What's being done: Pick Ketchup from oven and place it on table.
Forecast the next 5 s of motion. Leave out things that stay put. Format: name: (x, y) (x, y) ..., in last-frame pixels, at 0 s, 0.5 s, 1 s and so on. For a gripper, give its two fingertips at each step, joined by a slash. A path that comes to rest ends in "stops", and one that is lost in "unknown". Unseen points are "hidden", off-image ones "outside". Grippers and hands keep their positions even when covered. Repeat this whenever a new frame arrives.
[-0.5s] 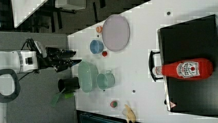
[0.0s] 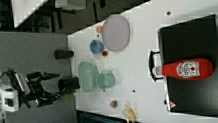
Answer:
red plush ketchup bottle: (186, 69) (186, 69) (186, 69) (186, 69) (186, 69) (185, 70) (171, 70) (122, 65) (89, 53) (116, 64) (132, 68)
black two-finger gripper: (60, 75)/(62, 95) (97, 69)/(99, 92) (134, 63)/(136, 88) (168, 58)/(169, 84) (179, 56)/(179, 82) (186, 58)/(185, 82) (175, 60)/(175, 81) (124, 54)/(126, 73) (85, 46)/(97, 57) (114, 57)/(124, 68) (128, 62)/(136, 72)

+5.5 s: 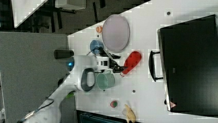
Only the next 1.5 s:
black two-finger gripper: (121, 57)/(127, 67) (87, 49)/(98, 61) (76, 51)/(85, 64) (79, 57)/(85, 72)

